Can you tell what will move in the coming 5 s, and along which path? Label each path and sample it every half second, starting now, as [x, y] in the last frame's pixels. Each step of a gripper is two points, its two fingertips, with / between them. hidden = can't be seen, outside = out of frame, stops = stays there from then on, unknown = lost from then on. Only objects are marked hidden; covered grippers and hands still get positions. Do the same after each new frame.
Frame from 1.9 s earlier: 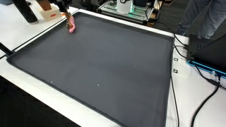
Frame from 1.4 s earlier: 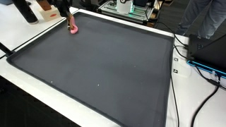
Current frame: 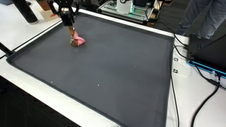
pink dough: [78, 39] [84, 42] [91, 44] [95, 46] [103, 44] [108, 42] [105, 47] [102, 46] [101, 45] [96, 42] [95, 42]
wooden hand roller: [73, 37] [80, 40] [87, 43] [94, 43] [105, 41] [110, 41] [106, 43] [102, 41] [96, 38] [85, 32] [84, 25]
gripper: [64, 23]/[73, 23] [71, 26]/[80, 26] [78, 29]/[87, 28] [87, 31]/[95, 28] [102, 31]/[108, 27] [106, 31]/[112, 27] [100, 32]/[107, 28] [93, 29]/[100, 26] [89, 27]/[96, 24] [79, 21]/[85, 18] [74, 14]/[82, 12]

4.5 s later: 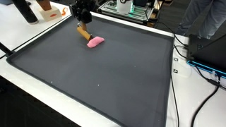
wooden hand roller: [84, 31] [84, 25] [83, 18] [81, 13] [77, 17] [79, 25] [79, 28] [80, 30] [82, 32] [86, 30] [89, 30]
gripper: [78, 21]/[85, 18] [74, 13]/[82, 11] outside outside outside [68, 11]/[74, 9] [68, 15]/[73, 14] [69, 18]/[74, 17] [71, 19]/[77, 18] [72, 17]/[80, 16] [79, 13]/[89, 13]

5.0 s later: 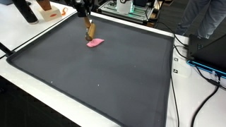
wooden hand roller: [89, 30] [92, 31] [94, 32] [99, 33] [108, 32] [112, 32] [112, 33] [109, 33] [104, 34] [98, 30] [94, 23]
gripper: [79, 13]/[89, 13] [83, 14]/[93, 14] [84, 15]/[94, 17] [98, 16]/[107, 20] [112, 17]/[119, 21] [117, 18]/[123, 23] [118, 20]/[124, 25] [115, 20]/[121, 25] [106, 19]/[113, 23] [95, 11]/[104, 15] [88, 3]/[98, 4]

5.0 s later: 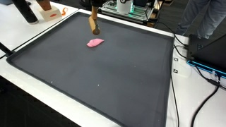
wooden hand roller: [94, 23] [96, 20] [99, 18] [101, 19] [103, 30] [100, 36] [98, 38] [96, 39] [95, 40] [97, 37] [96, 37]
gripper: [88, 3]/[98, 4] outside outside [94, 5]/[101, 1] [97, 20]/[102, 16] [93, 27]/[99, 23] [91, 28]/[97, 24] [90, 29]/[96, 26] [88, 30]/[95, 27] [90, 27]/[96, 23] [89, 27]/[95, 24]

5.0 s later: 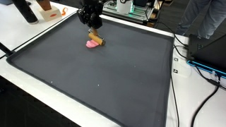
wooden hand roller: [96, 37] [94, 39] [93, 35] [92, 31] [90, 28] [88, 24] [87, 22] [85, 19] [79, 12] [73, 12] [71, 14]
gripper: [89, 27]/[95, 24] [87, 28]/[93, 25] [90, 24]/[96, 20] [87, 22]/[92, 17] [82, 18]/[88, 14] [77, 10]/[85, 7] [75, 7]/[84, 4] [72, 4]/[81, 2] outside [56, 0]/outside [54, 3]/outside

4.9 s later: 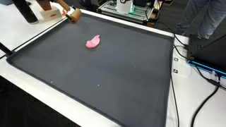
wooden hand roller: [71, 13] [72, 16] [70, 20] [65, 24] [64, 25] [68, 20] [73, 15] [77, 14] [80, 18] [83, 21] [90, 24]
gripper: [54, 2]/outside [56, 6]/[60, 0] [55, 10]/[60, 4] [50, 15]/[55, 10] [49, 15]/[55, 11] [49, 12]/[55, 7] [53, 1]/outside outside [70, 2]/outside [70, 3]/outside [80, 10]/[90, 9]

